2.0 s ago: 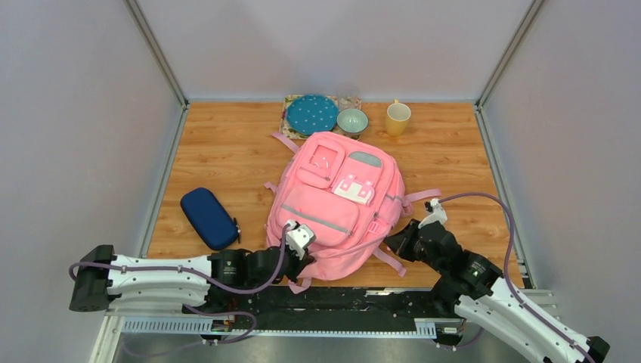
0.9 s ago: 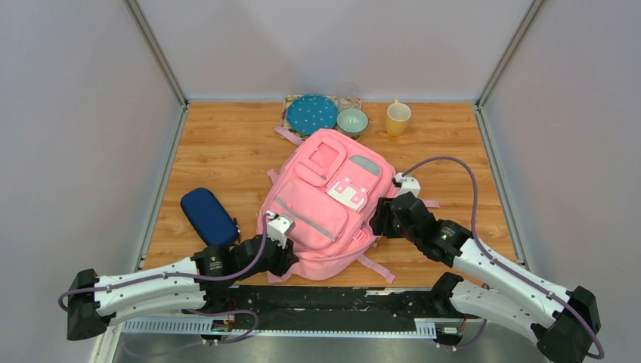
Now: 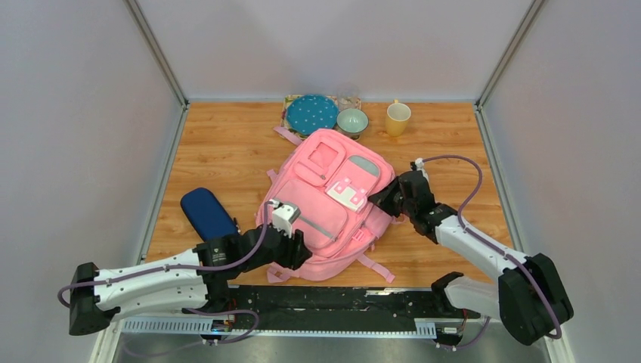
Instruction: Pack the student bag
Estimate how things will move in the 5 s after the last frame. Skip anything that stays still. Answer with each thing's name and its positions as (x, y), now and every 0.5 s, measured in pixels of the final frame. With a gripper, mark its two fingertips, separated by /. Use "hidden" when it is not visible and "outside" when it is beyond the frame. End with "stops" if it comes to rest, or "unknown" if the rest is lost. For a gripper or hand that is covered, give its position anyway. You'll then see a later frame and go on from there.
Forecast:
pink backpack: (330, 204) (333, 209) (336, 214) (340, 217) (342, 219) (340, 216) (338, 210) stops
robot's left gripper: (299, 246)/(311, 252) (344, 242)/(356, 249) (361, 248)/(373, 254) (373, 247)/(380, 250) (373, 250)/(380, 252) (365, 248)/(371, 250) (343, 229)/(352, 232) (339, 243)/(349, 247) (343, 247)/(353, 251) (346, 251)/(356, 255) (342, 242)/(354, 247)
robot's right gripper: (370, 198)/(370, 198) (381, 208)/(381, 208) (382, 215)/(382, 215) (385, 219)/(385, 219) (386, 222)/(386, 222) (383, 225)/(383, 225) (371, 224)/(371, 224) stops

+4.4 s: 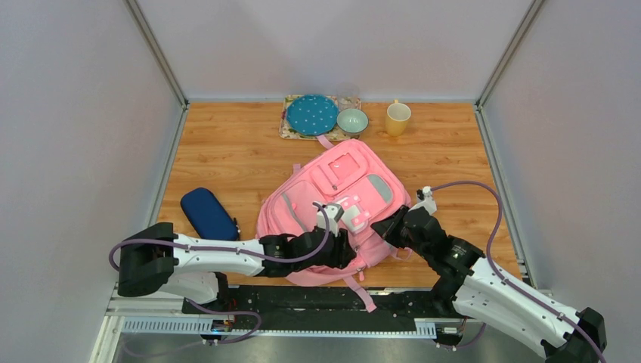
robot's left gripper: (345, 250)/(356, 254) (340, 239)/(352, 243) (350, 256)/(362, 260) (355, 254)/(366, 257) (358, 254)/(364, 256) (358, 257)/(358, 257) (350, 257)/(350, 257) (330, 262)/(330, 262) (344, 261)/(344, 261) (356, 260)/(356, 260) (340, 264)/(347, 269)
robot's right gripper: (373, 225)/(373, 225) (373, 225)/(373, 225) (374, 226)/(374, 226) (374, 227)/(374, 227) (373, 231)/(373, 231) (372, 233)/(372, 233) (385, 217)/(385, 217) (384, 204)/(390, 207) (379, 233)/(388, 239) (354, 249)/(366, 254) (359, 241)/(370, 247)

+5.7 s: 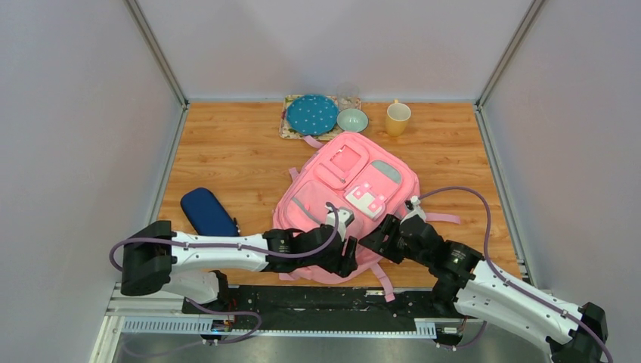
robot's left gripper: (340, 257)/(356, 266) (345, 260)/(356, 264) (334, 261)/(334, 261) (329, 261)/(329, 261) (332, 261)/(333, 262) (333, 245)/(346, 251) (339, 241)/(353, 247) (338, 243)/(350, 246) (343, 252)/(343, 252) (337, 261)/(339, 262) (314, 260)/(327, 264)
robot's right gripper: (360, 241)/(372, 247) (362, 242)/(374, 248) (358, 243)/(368, 249) (351, 237)/(359, 241) (358, 231)/(359, 231) (357, 222)/(357, 222) (354, 220)/(354, 220) (353, 224)/(353, 224) stops

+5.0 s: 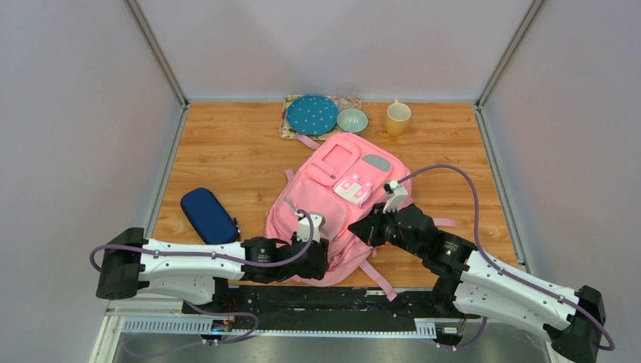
pink backpack: (339, 209) (338, 209) (340, 208) (350, 205) (354, 208) (356, 196) stops
navy blue pencil case: (209, 218) (209, 218) (209, 218) (209, 218) (209, 218) (209, 218) (209, 218) (209, 218) (211, 219) (226, 206) (248, 202)
robot's left gripper: (314, 260)/(328, 264) (320, 260)/(334, 265) (328, 259)/(328, 259) (306, 246)/(306, 246) (281, 224)/(281, 224) (265, 218)/(287, 223) (239, 215)/(263, 213) (202, 218)/(223, 205) (199, 235)/(218, 220) (217, 224)/(231, 213) (242, 214)/(242, 214)
robot's right gripper: (350, 226)/(350, 226) (348, 225)/(348, 225) (349, 224)/(349, 224) (365, 220)/(365, 220) (368, 224)/(368, 224) (377, 204)/(377, 204) (385, 209)/(401, 212) (304, 215)/(326, 212) (286, 215)/(308, 211) (291, 222)/(313, 217) (295, 223)/(317, 218)

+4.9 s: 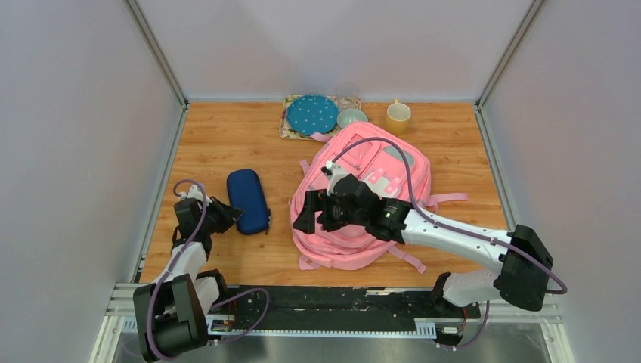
navy blue pencil case: (247, 202) (251, 202) (265, 187) (283, 187) (301, 188) (316, 189) (364, 187) (422, 189) (442, 194) (439, 196) (431, 211)
robot's left gripper: (241, 214)/(241, 214) (243, 211)/(243, 211) (255, 198)/(255, 198) (284, 200)/(285, 200) (295, 200)/(296, 199) (304, 202)/(305, 202) (308, 207)/(318, 208) (333, 226)/(345, 247) (343, 217)/(352, 240) (352, 228)/(353, 231) (364, 216)/(364, 216)
robot's right gripper: (295, 223)/(316, 218) (303, 217)/(324, 214) (324, 219)/(343, 218) (320, 222)/(335, 221) (314, 217)/(331, 219) (317, 212)/(327, 214) (354, 211)/(356, 212) (427, 213)/(430, 215) (434, 218)/(437, 220) (432, 220)/(435, 221) (429, 233)/(431, 235)

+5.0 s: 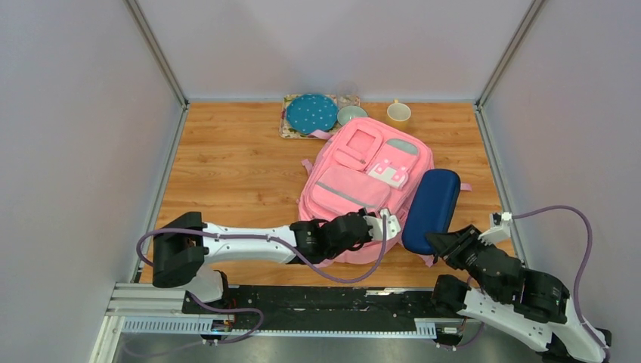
navy blue pencil case: (431, 212) (416, 229) (392, 236) (379, 215) hidden hidden hidden hidden hidden hidden hidden
robot's left gripper: (365, 216)/(365, 216) (372, 195)/(372, 195) (373, 191)/(373, 191) (374, 190)/(374, 190) (375, 195)/(375, 195) (374, 196)/(374, 196) (370, 199)/(370, 199) (343, 210)/(356, 229) (291, 188)/(309, 194) (307, 198)/(318, 196) (305, 205)/(316, 204)
robot's right gripper: (428, 234)/(431, 236) (419, 251)/(421, 252) (390, 258)/(392, 260) (377, 228)/(379, 231) (376, 199)/(378, 202) (371, 187)/(374, 192) (382, 203)/(396, 217) (409, 214)/(421, 229) (390, 213)/(406, 228) stops

